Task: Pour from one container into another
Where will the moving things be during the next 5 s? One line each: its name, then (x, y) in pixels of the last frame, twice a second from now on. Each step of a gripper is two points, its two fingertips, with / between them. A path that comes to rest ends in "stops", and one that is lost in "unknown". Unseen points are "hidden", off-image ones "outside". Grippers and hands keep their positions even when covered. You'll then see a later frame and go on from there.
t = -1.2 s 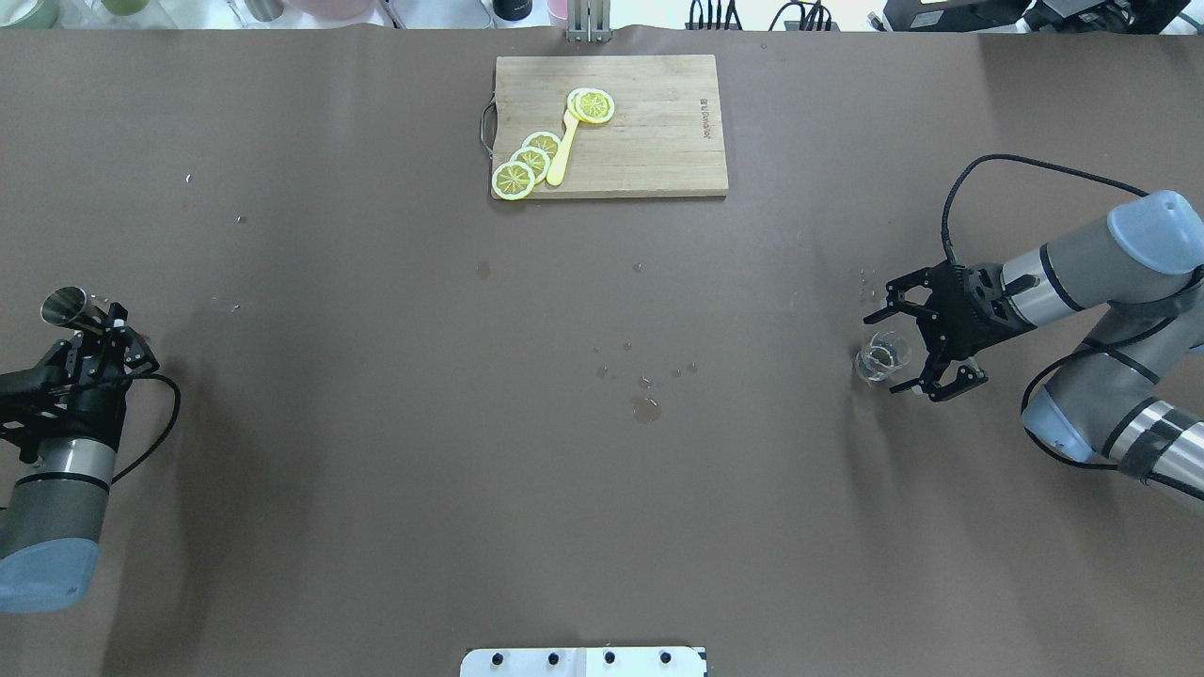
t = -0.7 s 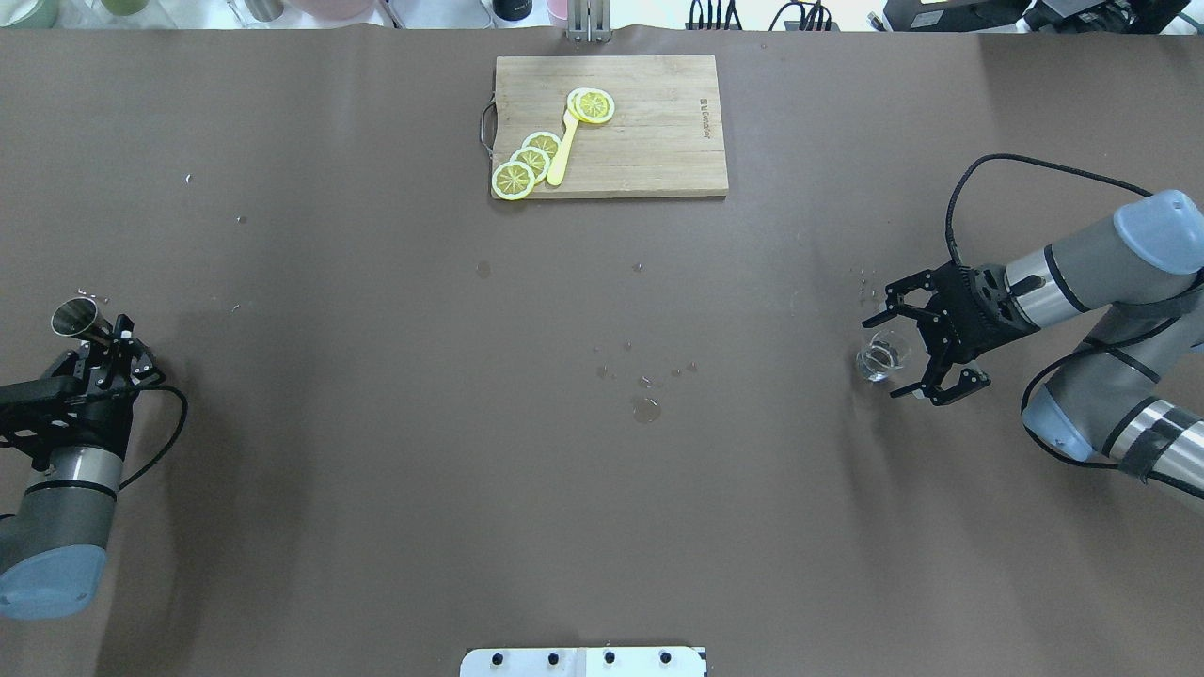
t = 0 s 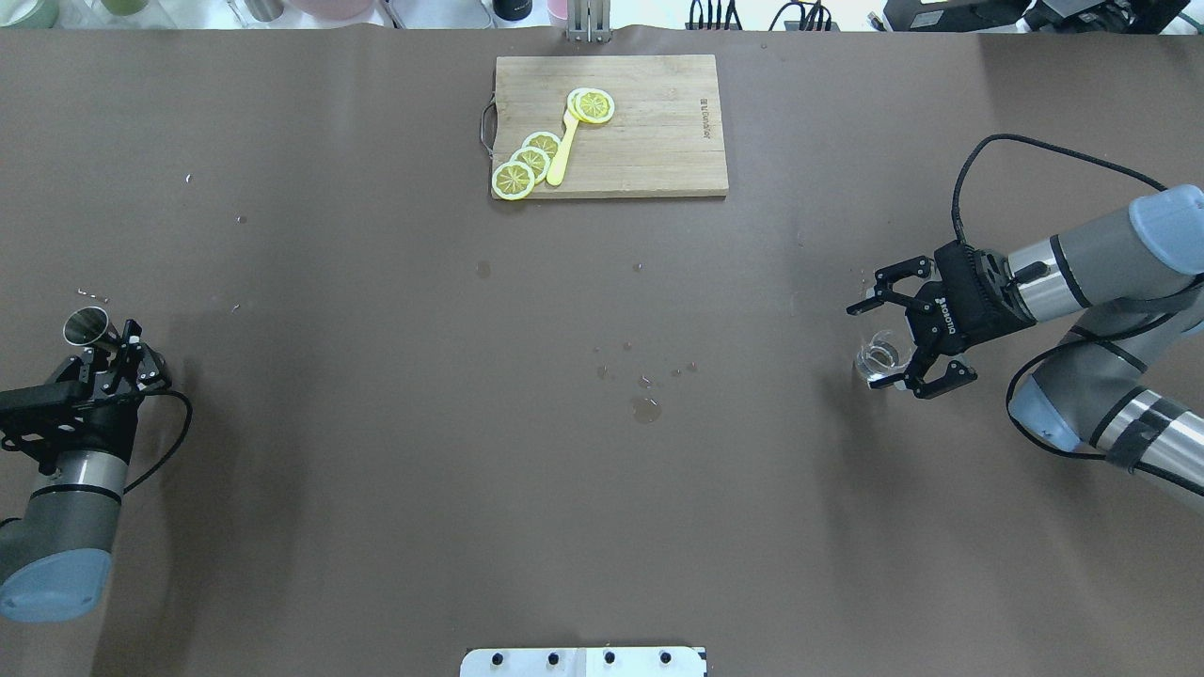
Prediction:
robot's left gripper: (114, 325)/(135, 322) (91, 335)/(155, 325) (74, 356)/(149, 345) (44, 365)/(120, 355) (8, 356)/(89, 346) (56, 333)/(142, 319) (142, 192)/(234, 185) (94, 30)/(185, 39) outside/(13, 37) outside outside
robot's right gripper: (868, 385)/(847, 316) (829, 303)/(823, 231) (803, 180)/(829, 113) (859, 56)/(916, 0) (965, 35)/outside (1046, 105)/(1124, 83) (1126, 167)/(1202, 160) outside outside outside outside

